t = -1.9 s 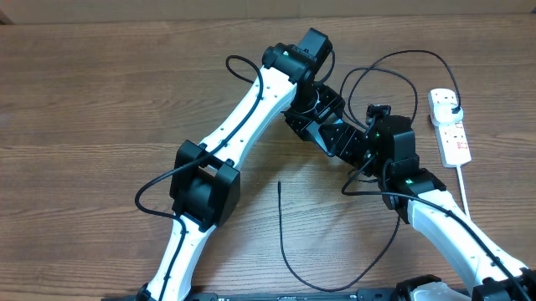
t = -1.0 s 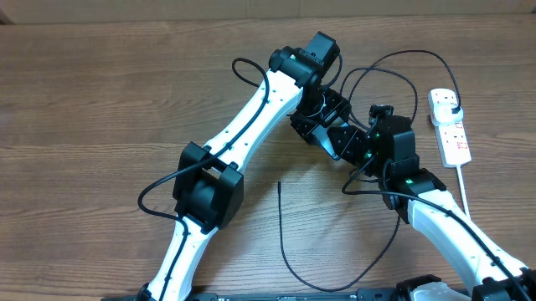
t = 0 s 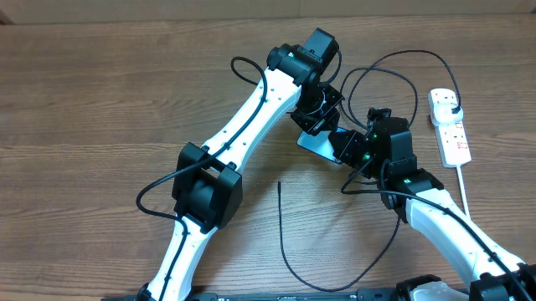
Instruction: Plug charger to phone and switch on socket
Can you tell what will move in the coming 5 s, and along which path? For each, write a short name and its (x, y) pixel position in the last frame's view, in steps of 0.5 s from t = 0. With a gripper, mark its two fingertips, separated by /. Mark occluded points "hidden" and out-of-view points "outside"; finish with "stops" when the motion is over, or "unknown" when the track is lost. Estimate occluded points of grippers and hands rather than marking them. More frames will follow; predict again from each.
Galaxy smartphone: (323, 145) (323, 144) (324, 141) (328, 133) (325, 123) (323, 115) (323, 115) (323, 115) (324, 115) (323, 111) (324, 110)
robot's left gripper: (335, 128)/(335, 128) (335, 129)/(336, 128) (311, 135)/(331, 115) (287, 108)/(310, 83) (287, 109)/(310, 85) (286, 109)/(310, 85) (282, 113)/(314, 80) (282, 113)/(314, 80) (282, 113)/(313, 80) (283, 110)/(314, 77) (274, 101)/(305, 69)
robot's right gripper: (333, 137)/(333, 137) (333, 137)/(333, 137) (334, 136)/(334, 136) (340, 129)/(340, 129) (339, 120)/(339, 120) (339, 117)/(339, 117) (339, 116)/(339, 117) (339, 116)/(339, 116) (339, 116)/(339, 116) (339, 112)/(339, 112) (341, 111)/(341, 111)

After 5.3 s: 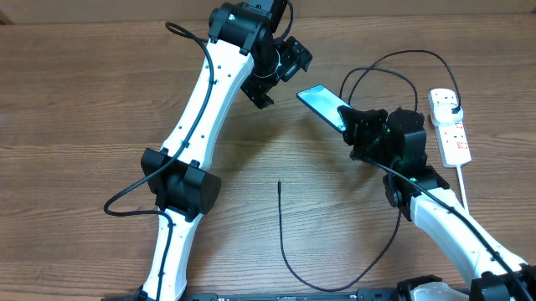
Galaxy smartphone: (325, 109) (320, 99) (320, 91) (321, 89) (321, 89) (322, 89) (322, 87) (323, 87) stops
robot's left gripper: (273, 101)/(304, 69) (278, 99)/(307, 66) (293, 95)/(321, 59) (299, 94)/(327, 58) (300, 94)/(328, 62) (301, 91)/(325, 64) (303, 89)/(324, 65) (308, 84)/(323, 66) (312, 82)/(322, 70) (315, 78)/(323, 69) (316, 77)/(323, 68)
robot's right gripper: (340, 111)/(340, 112) (335, 102)/(335, 102) (333, 97)/(333, 97) (332, 96)/(332, 96) (332, 96)/(332, 96) (332, 94)/(332, 94) (332, 92)/(332, 92) stops

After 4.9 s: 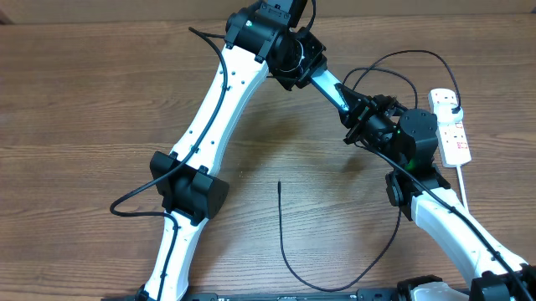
Galaxy smartphone: (326, 84) (328, 83) (329, 83) (329, 83) (330, 82) (331, 81) (332, 80) (334, 77) (337, 72) stops
robot's left gripper: (315, 77)/(323, 68) (317, 76)/(324, 67) (319, 74)/(325, 67) (319, 74)/(325, 67) (319, 73)/(325, 66) (321, 71)/(326, 65) (322, 69)/(328, 63) (326, 65)/(331, 59) (332, 57)/(336, 53) (335, 54)/(339, 51) (334, 54)/(335, 53)
robot's right gripper: (335, 90)/(335, 90) (336, 89)/(336, 89) (337, 87)/(337, 88) (337, 87)/(337, 87) (337, 87)/(337, 87) (339, 86)/(338, 87) (340, 85)/(340, 85) (342, 83)/(341, 83) (346, 78)/(346, 79) (348, 77)/(348, 77) (344, 77)/(340, 82)

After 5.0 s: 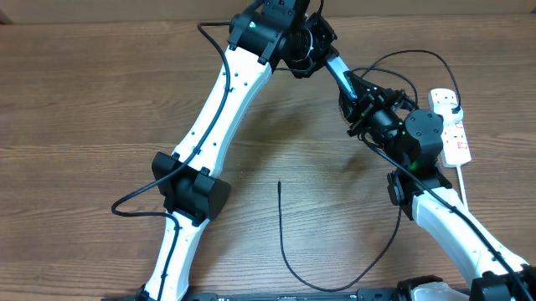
Galaxy smartphone: (337, 69) (333, 68) (307, 60) (281, 52) (266, 49) (252, 48) (245, 47) (244, 46) (243, 46) (242, 45) (239, 45)
robot's left gripper: (334, 54)/(335, 53) (334, 54)/(334, 53) (319, 52)/(320, 51) (277, 33)/(277, 33) (263, 29)/(263, 29) (262, 27)/(262, 27) (254, 25)/(255, 25) (254, 25)/(255, 25) (253, 24)/(253, 24) (251, 24)/(251, 24) (245, 22)/(245, 22)
robot's right gripper: (344, 77)/(340, 82) (344, 72)/(331, 90) (350, 63)/(325, 98) (343, 72)/(324, 108) (326, 78)/(329, 105) (314, 114)/(344, 131) (306, 151)/(344, 158) (280, 180)/(319, 181) (269, 189)/(303, 189) (272, 192)/(302, 192) (269, 194)/(294, 194)

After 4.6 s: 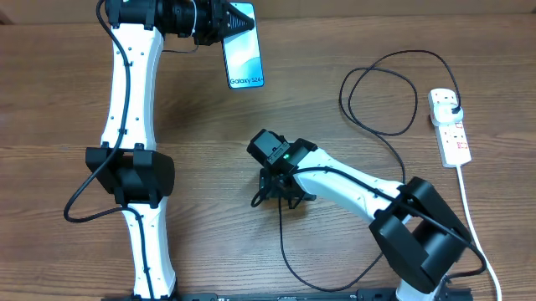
Galaxy smartphone: (241, 45) (238, 45) (236, 44) (236, 44) (236, 44) (234, 43) (219, 38) (204, 32) (204, 28) (218, 22) (222, 19)
black charger cable plug: hidden hidden hidden hidden hidden hidden hidden (248, 114) (238, 94) (236, 77) (236, 70)
robot's left gripper: (250, 24)/(250, 23) (245, 22)/(245, 22) (245, 22)/(245, 22) (245, 22)/(245, 22) (245, 22)/(245, 22) (243, 22)/(243, 22) (223, 11)/(223, 11) outside outside outside outside
robot's right gripper: (270, 192)/(301, 192) (267, 194)/(291, 194) (270, 194)/(286, 194) (274, 195)/(284, 195) (280, 194)/(282, 194) (284, 195)/(284, 195) (264, 174)/(264, 174) (245, 121)/(246, 121) (239, 103)/(239, 103) (237, 87)/(237, 87) (237, 80)/(237, 80)

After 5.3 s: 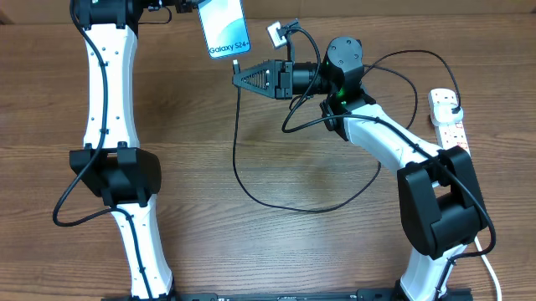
black charger cable plug: (236, 67) (236, 64) (236, 64) (236, 63) (236, 63) (235, 63) (235, 62) (236, 59) (237, 55) stops
robot's right gripper: (237, 79)/(237, 79) (236, 76)/(237, 76) (237, 76)/(237, 76) (237, 75)/(237, 75) (236, 75)/(236, 75) (235, 76)/(235, 76) (235, 76)/(235, 76) (236, 72)/(236, 72) (237, 67)/(237, 67) stops

